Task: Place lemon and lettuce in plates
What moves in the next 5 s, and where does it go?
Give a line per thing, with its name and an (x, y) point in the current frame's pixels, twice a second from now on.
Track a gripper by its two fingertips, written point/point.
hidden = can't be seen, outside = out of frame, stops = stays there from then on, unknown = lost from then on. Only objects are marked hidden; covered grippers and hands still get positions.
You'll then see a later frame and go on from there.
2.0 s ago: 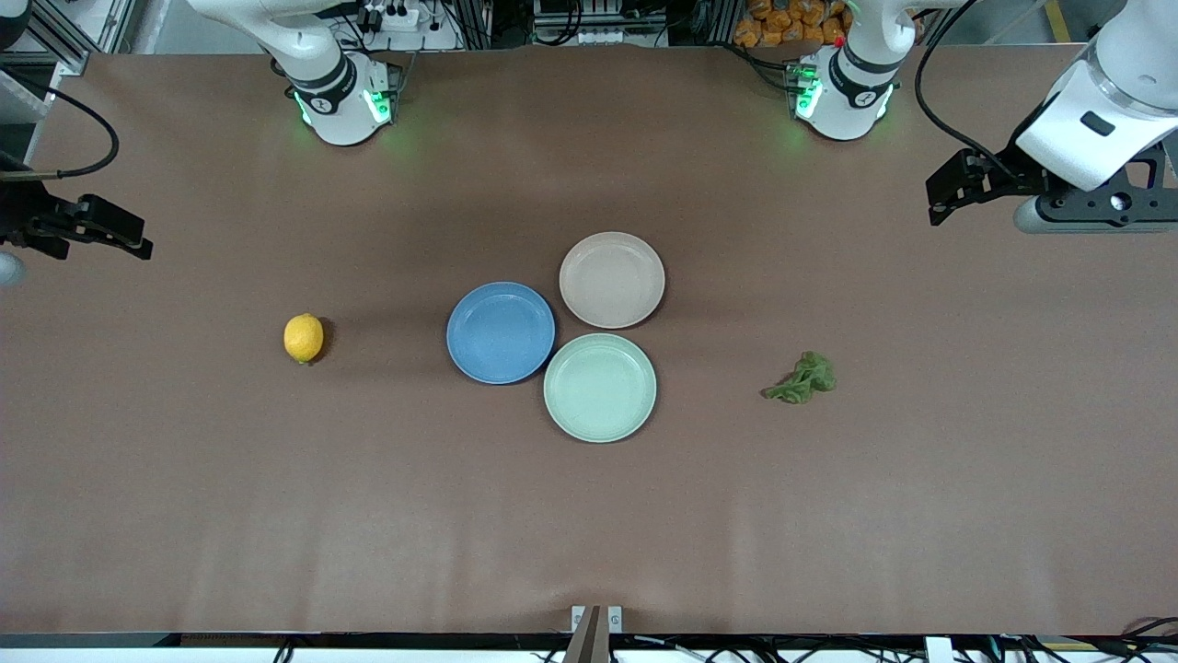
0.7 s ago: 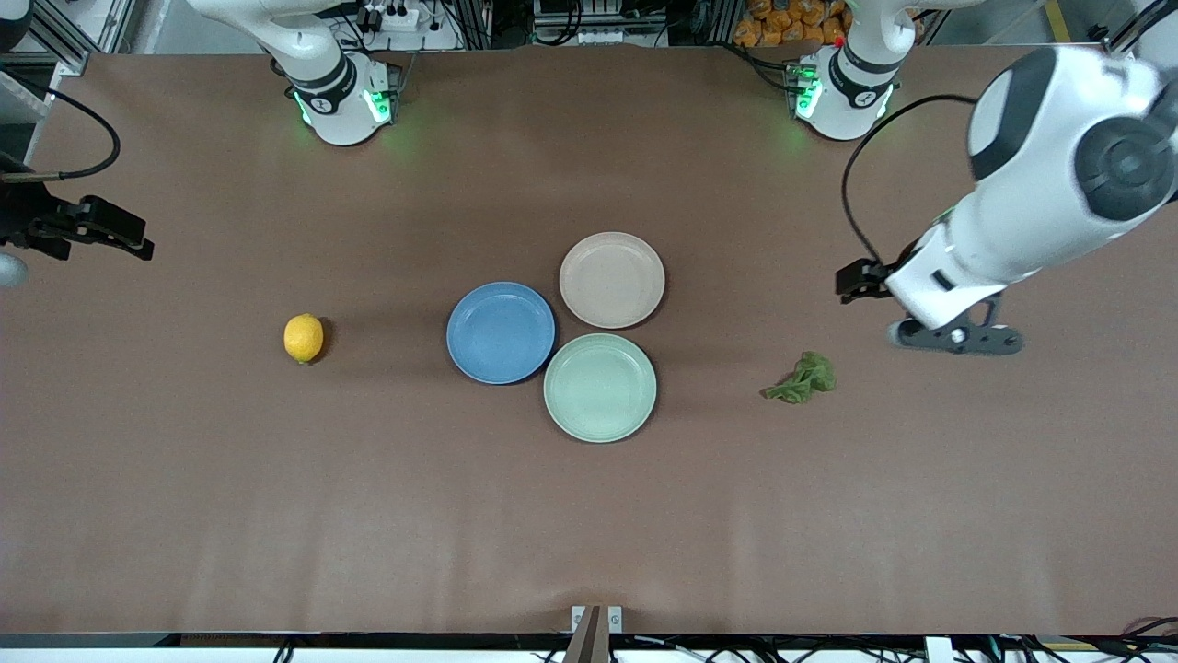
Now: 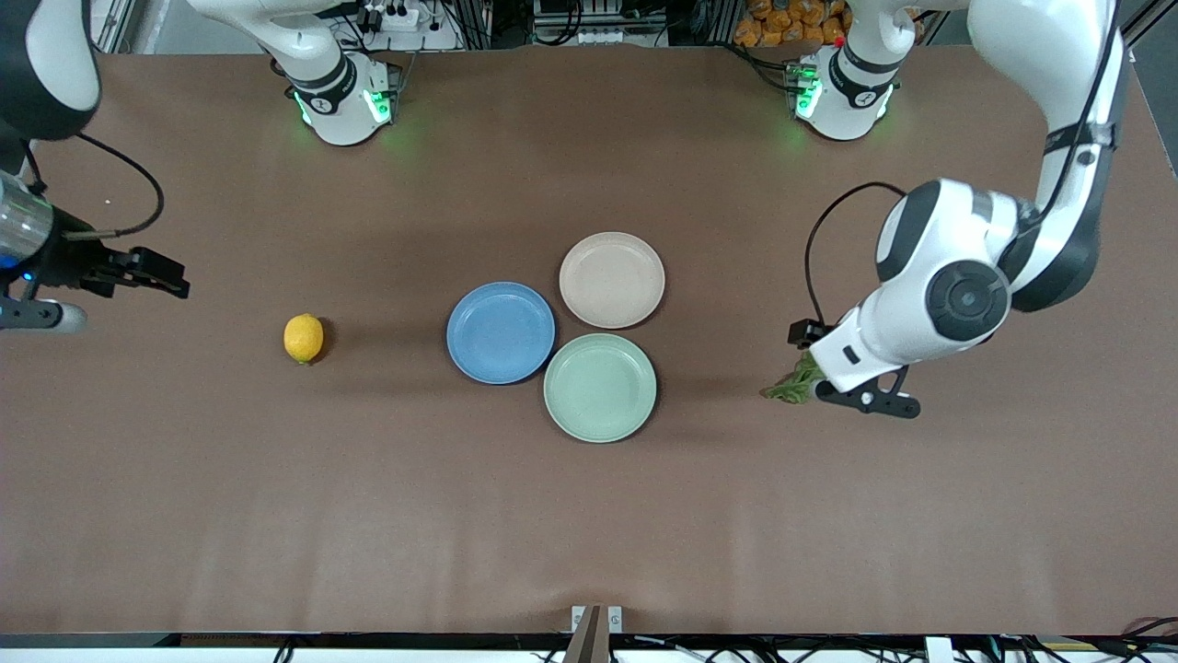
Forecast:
yellow lemon: (304, 337) (304, 337) (304, 337) (304, 337) (304, 337) (304, 337) (305, 337) (308, 337) (312, 338) (334, 342) (382, 342)
robot's left gripper: (801, 346)/(860, 358) (783, 372)/(837, 385) (777, 374)/(827, 386) (773, 375)/(822, 386) (786, 373)/(834, 384) (785, 371)/(830, 382) (797, 376)/(813, 379) (803, 381)/(804, 381) (775, 363)/(776, 363) (714, 319)/(716, 320) (661, 277)/(663, 277)
robot's right gripper: (117, 291)/(185, 292) (152, 309)/(214, 306) (199, 326)/(255, 323) (236, 336)/(287, 334) (260, 341)/(308, 338) (280, 347)/(327, 346) (291, 352)/(334, 351) (298, 353)/(327, 353) (301, 353)/(327, 353) (321, 357)/(347, 357) (377, 356)/(403, 359)

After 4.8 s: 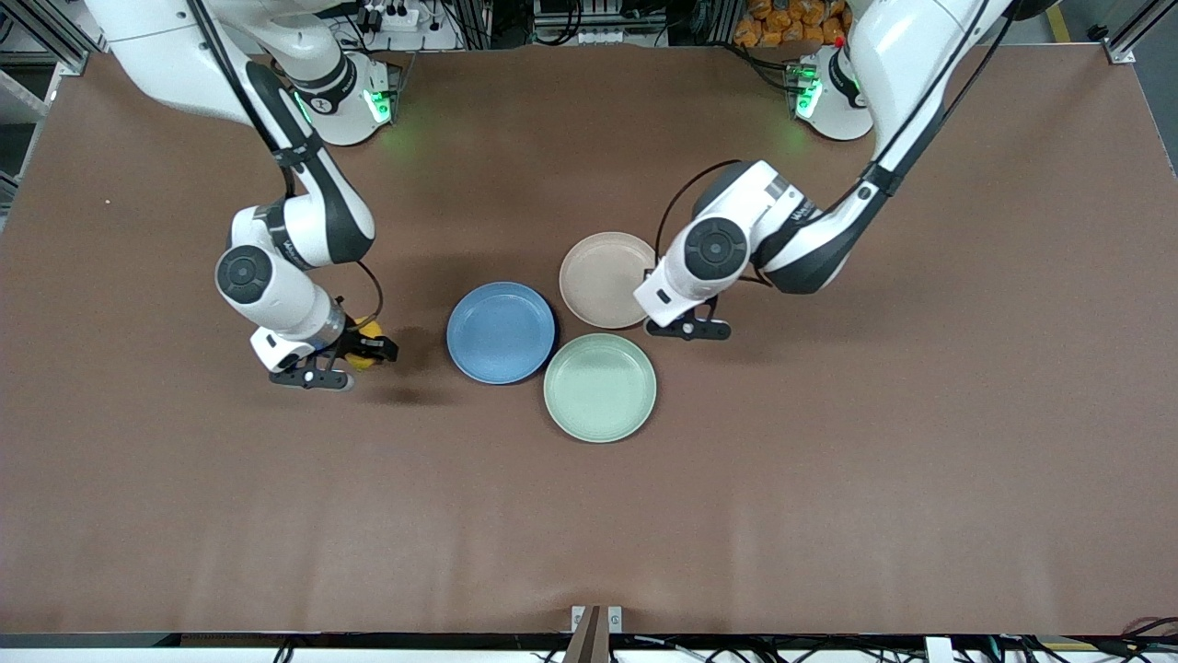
yellow lemon: (363, 344) (417, 337) (467, 330) (476, 331) (485, 332) stops
robot's left gripper: (675, 287)/(677, 287) (637, 264)/(639, 264) (613, 255)/(614, 255) (614, 261)/(626, 261) (598, 263)/(644, 262) (623, 297)/(671, 291) (676, 341)/(725, 332) (731, 374)/(782, 365) (776, 386)/(828, 381) (821, 350)/(874, 351) (853, 317)/(912, 318)
robot's right gripper: (355, 359)/(381, 360) (416, 345)/(442, 348) (455, 340)/(481, 345) (475, 341)/(501, 346) (478, 341)/(507, 349) (475, 342)/(511, 352) (455, 343)/(501, 356) (414, 336)/(466, 348) (324, 348)/(379, 356) (221, 336)/(282, 339) (145, 309)/(212, 313)

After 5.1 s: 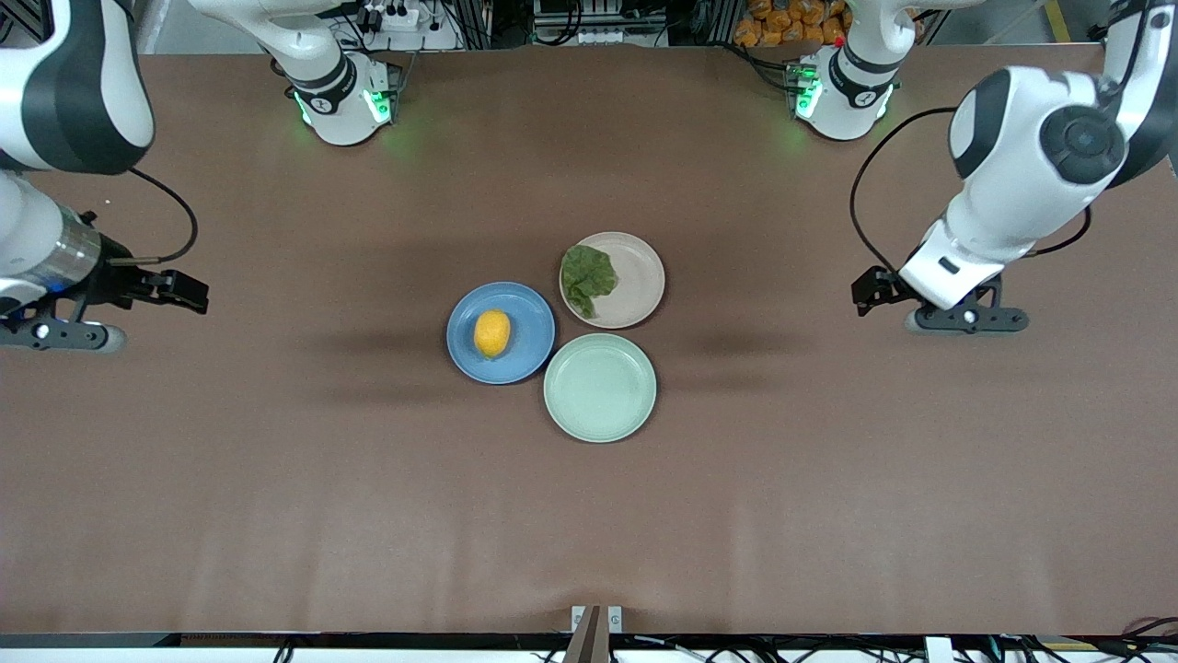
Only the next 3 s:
robot's left gripper: (862, 312)/(923, 314) (889, 302)/(957, 304) (919, 248)/(996, 250) (934, 224)/(1014, 226) stops
robot's right gripper: (134, 302)/(202, 307) (98, 273)/(171, 276) (65, 253)/(144, 255) (64, 243)/(143, 245) stops

